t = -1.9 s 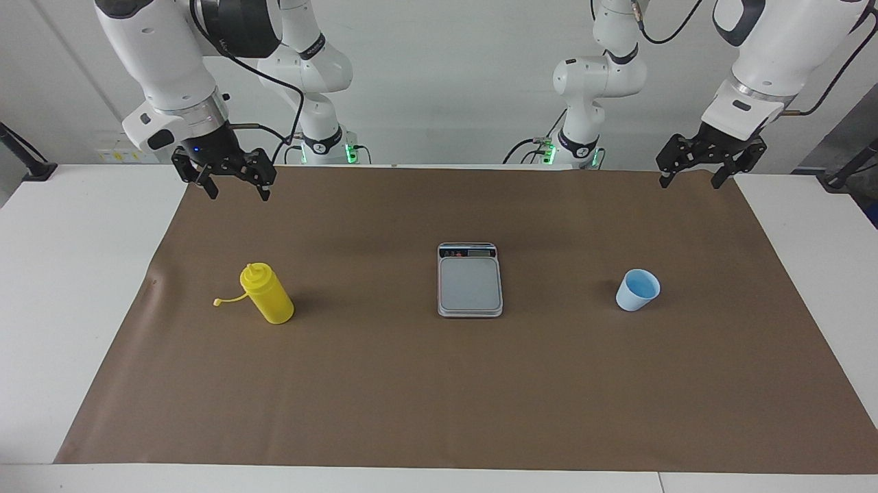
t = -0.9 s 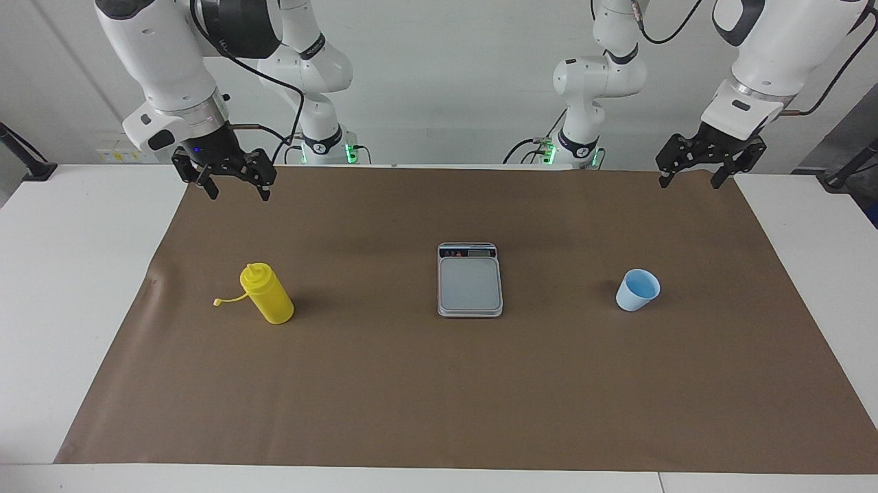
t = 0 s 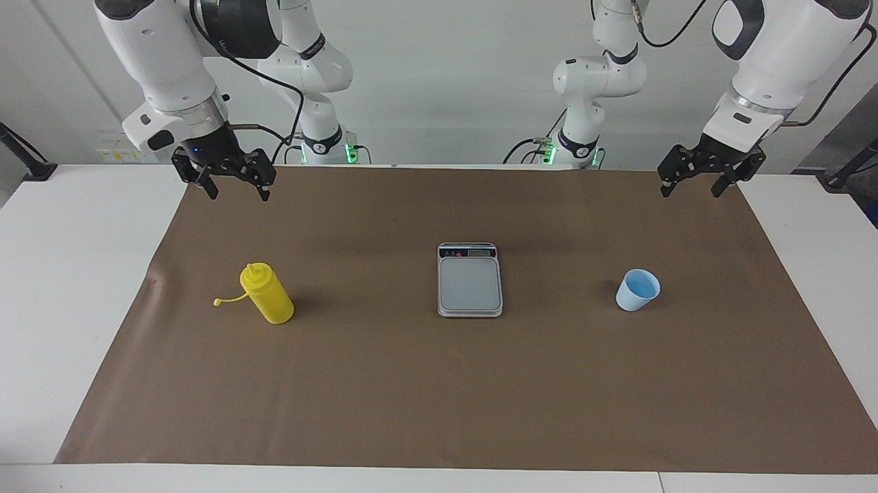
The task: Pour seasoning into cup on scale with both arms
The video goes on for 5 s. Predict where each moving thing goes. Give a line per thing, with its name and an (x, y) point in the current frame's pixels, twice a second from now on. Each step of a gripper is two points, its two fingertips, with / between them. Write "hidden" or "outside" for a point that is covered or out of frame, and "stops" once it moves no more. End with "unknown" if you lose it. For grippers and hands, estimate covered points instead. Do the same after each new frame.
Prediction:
blue plastic cup: (637, 290) (637, 290) (637, 290) (637, 290) (637, 290) (640, 286) (614, 279) (556, 272) (497, 265) (473, 268) (468, 270)
robot's left gripper: (677, 240)/(720, 237) (665, 276)/(704, 272) (650, 285)/(686, 280) (637, 287)/(670, 281) (649, 289)/(655, 288) (663, 288)/(664, 287) (626, 277)/(627, 277) (538, 265)/(540, 265) (496, 264)/(497, 264) (483, 266)/(485, 266) (480, 269)/(487, 268)

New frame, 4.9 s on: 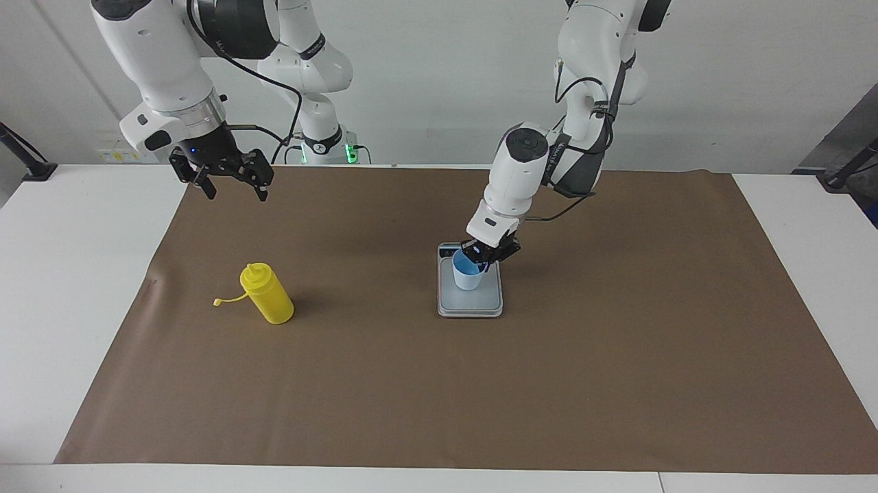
robot's left gripper: (483, 268)/(484, 268) (479, 271)/(507, 268) (547, 271)/(585, 263) (596, 270)/(636, 266) (650, 239)/(693, 239) (670, 210)/(716, 211) stops
robot's right gripper: (214, 195)/(262, 197) (214, 195)/(262, 197) (197, 194)/(244, 198) (207, 189)/(238, 207) (209, 215)/(213, 243) (218, 240)/(213, 274) (237, 250)/(228, 284) (254, 266)/(244, 301) (260, 272)/(249, 306) (270, 275)/(259, 310) (276, 277)/(266, 309)

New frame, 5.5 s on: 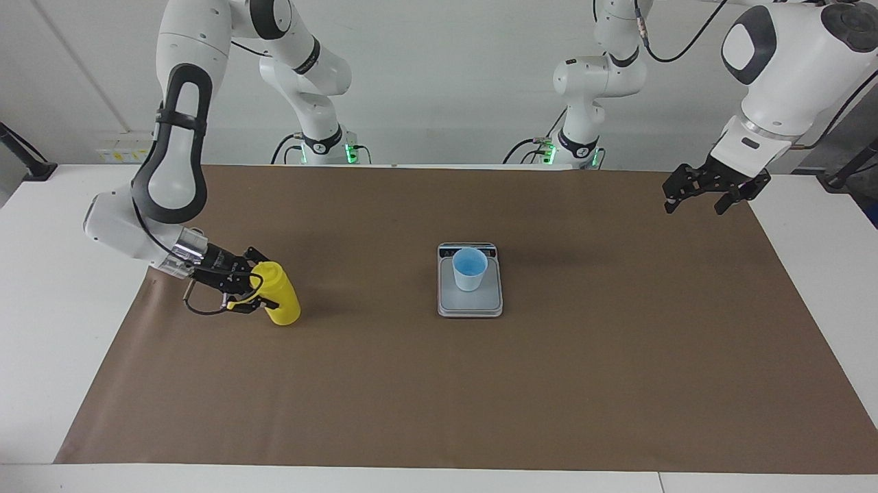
yellow squeeze bottle: (276, 293) (315, 288) (375, 283) (412, 281) (419, 292) (416, 299) (420, 302) (425, 304) stops
robot's right gripper: (282, 286)/(275, 306) (334, 281)/(328, 301) (383, 280)/(379, 298) (413, 280)/(414, 295) (417, 291)/(423, 304) (408, 299)/(420, 309) (416, 300)/(430, 309) (417, 303)/(433, 310) (420, 303)/(436, 310) stops

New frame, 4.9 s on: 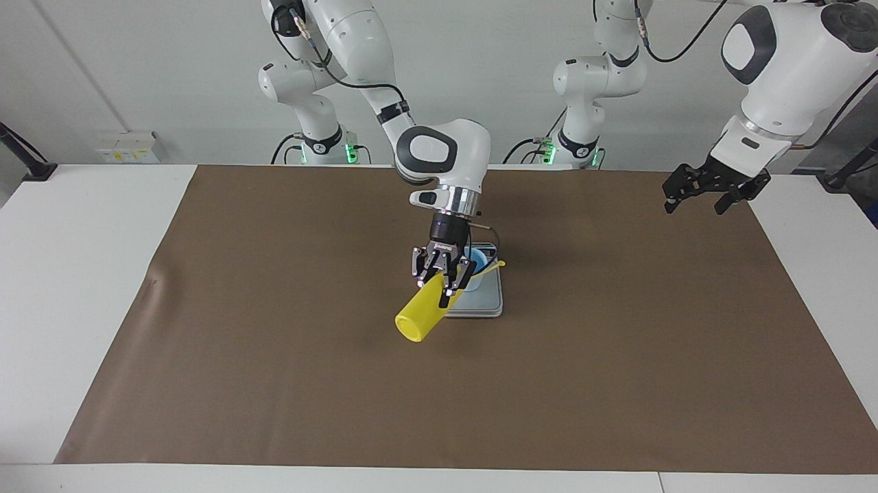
yellow squeeze bottle: (432, 301) (420, 301) (405, 297) (375, 295) (326, 302) (296, 295) (284, 285) stops
robot's right gripper: (424, 302)/(442, 308) (414, 301)/(426, 308) (400, 292)/(402, 303) (378, 291)/(374, 306) (330, 299)/(322, 317) (300, 291)/(291, 309) (293, 281)/(284, 298) (298, 282)/(290, 299) (298, 285)/(288, 301) (291, 270)/(271, 303) (273, 260)/(258, 292)

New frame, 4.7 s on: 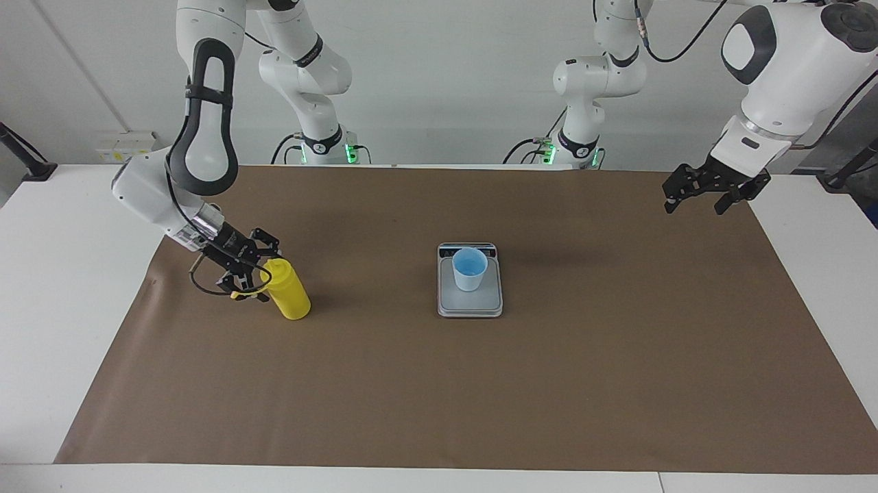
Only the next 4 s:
robot's right gripper: (286, 267)/(268, 299) (266, 257)/(252, 288) (248, 241)/(236, 269) (269, 221)/(288, 240) (284, 223)/(320, 233) (258, 210)/(302, 215) (236, 199)/(284, 202) (236, 192)/(284, 196) (243, 190)/(291, 194)

